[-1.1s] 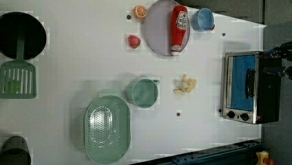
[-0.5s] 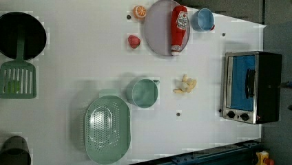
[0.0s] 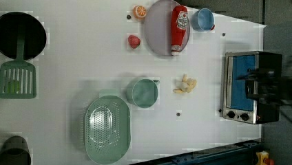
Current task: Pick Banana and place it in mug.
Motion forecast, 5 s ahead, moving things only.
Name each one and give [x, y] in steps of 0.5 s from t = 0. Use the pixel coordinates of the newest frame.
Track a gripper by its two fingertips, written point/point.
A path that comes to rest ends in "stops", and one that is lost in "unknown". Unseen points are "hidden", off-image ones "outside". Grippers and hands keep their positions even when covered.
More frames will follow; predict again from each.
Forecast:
peeled yellow toy banana: [186, 85] [186, 85] [186, 85] [186, 88] [196, 89] [228, 79] [233, 83] [199, 91] [174, 95] [160, 99] [150, 98]
black two-finger gripper: [236, 78]/[247, 96] [190, 96]/[203, 107] [184, 83]/[197, 91] [177, 91]/[184, 93] [188, 90]/[194, 93] [221, 80]/[227, 84] [225, 82]/[230, 87] [188, 96]/[192, 99] [162, 98]/[166, 102] [151, 101]/[156, 104] [143, 99]/[159, 107]

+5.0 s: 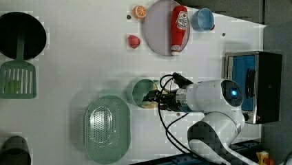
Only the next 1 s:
peeled yellow toy banana: [151, 98] [144, 95] [144, 95]
black two-finger gripper: [143, 99]/[159, 108] [172, 82]/[189, 96] [240, 72]/[253, 93]

